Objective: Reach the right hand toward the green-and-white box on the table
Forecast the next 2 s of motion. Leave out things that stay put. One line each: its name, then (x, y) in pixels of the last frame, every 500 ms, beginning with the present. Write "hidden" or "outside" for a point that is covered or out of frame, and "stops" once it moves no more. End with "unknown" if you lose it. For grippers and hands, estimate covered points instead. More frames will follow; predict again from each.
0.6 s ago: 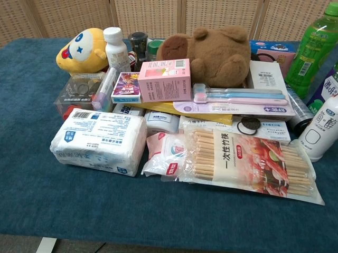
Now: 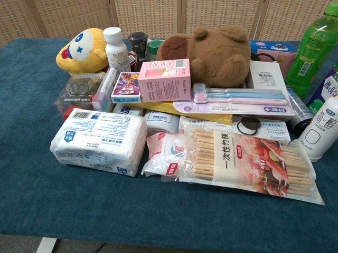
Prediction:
green, white and purple carton: (327, 91) (327, 91) (327, 91) (334, 88) (337, 83)

